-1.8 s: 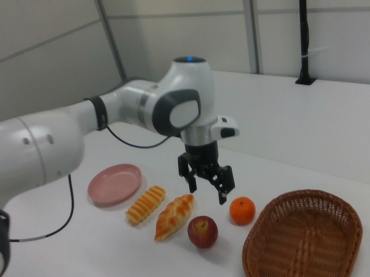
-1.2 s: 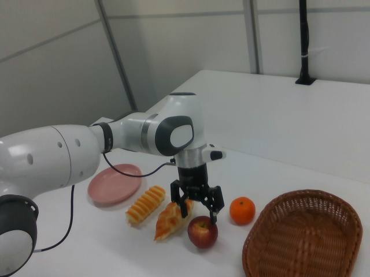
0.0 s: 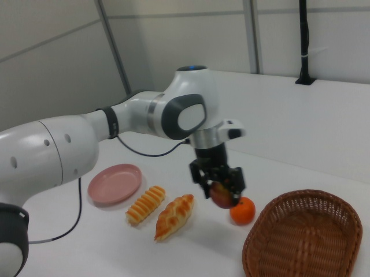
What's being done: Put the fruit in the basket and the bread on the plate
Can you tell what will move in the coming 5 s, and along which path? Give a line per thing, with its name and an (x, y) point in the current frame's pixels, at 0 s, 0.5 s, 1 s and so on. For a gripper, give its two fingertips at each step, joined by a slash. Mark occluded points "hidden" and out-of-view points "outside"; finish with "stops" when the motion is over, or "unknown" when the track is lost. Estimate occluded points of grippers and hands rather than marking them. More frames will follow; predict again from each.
red apple: (224, 193) (262, 212) (301, 230) (310, 234) stops
braided pointed bread: (174, 217) (174, 217) (174, 217) (174, 217) (174, 217) (175, 217) (175, 216) (173, 207) (147, 183) (116, 167) (108, 181)
gripper: (237, 205)/(212, 199) (314, 225)/(286, 214) (321, 248)/(292, 235) (317, 227)/(287, 213) (216, 200)/(190, 194) (180, 208)/(156, 208) (181, 219)/(163, 219) (175, 210)/(170, 210) (147, 186)/(143, 186) (111, 164)/(107, 165) (109, 179)/(100, 180)

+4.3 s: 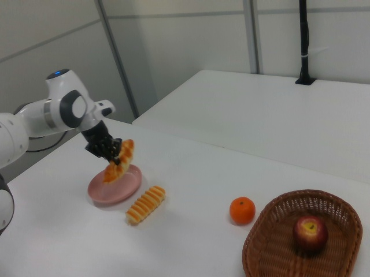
braided pointed bread: (119, 162) (111, 176) (108, 182) (108, 182) (108, 182) (108, 182) (108, 182) (108, 182) (108, 182) hidden (108, 182)
orange: (242, 211) (242, 211) (242, 211) (242, 211) (243, 211) (245, 212) (245, 212) (246, 206) (261, 181) (300, 226) (312, 267)
gripper: (120, 164)/(116, 164) (105, 177)/(100, 177) (114, 168)/(99, 170) (186, 163)/(167, 157) (239, 196)/(217, 186) (258, 211)/(236, 202) (257, 221)/(235, 213) (254, 218)/(236, 212) (274, 185)/(255, 174) (313, 237)/(289, 224) outside/(300, 266)

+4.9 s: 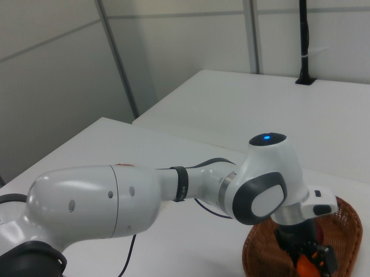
red apple: (306, 235) (303, 239) (300, 242) (298, 243) (296, 242) stops
striped bread roll: hidden hidden hidden (146, 205) (146, 205) (146, 205) (147, 204) (147, 203) (138, 197) (129, 191) (121, 185)
gripper: outside/(301, 267) (327, 266)/(296, 249) (276, 206)/(249, 196) (200, 179)/(177, 175) (152, 194)/(130, 194) (140, 204)/(120, 206) (142, 212)/(134, 213) (140, 210)/(137, 210) (123, 183)/(120, 183) (114, 177)/(107, 178) (121, 163)/(103, 166)

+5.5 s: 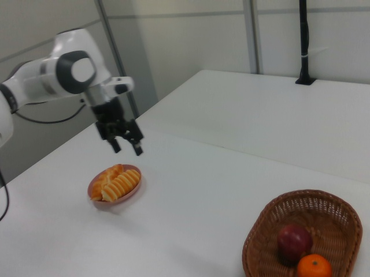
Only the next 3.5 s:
gripper: (139, 154)/(119, 152) (185, 175)/(165, 165) (200, 185)/(179, 172) (199, 181)/(176, 166) (205, 184)/(181, 168) (206, 184)/(182, 169) (206, 185)/(182, 171) (207, 187)/(183, 172)

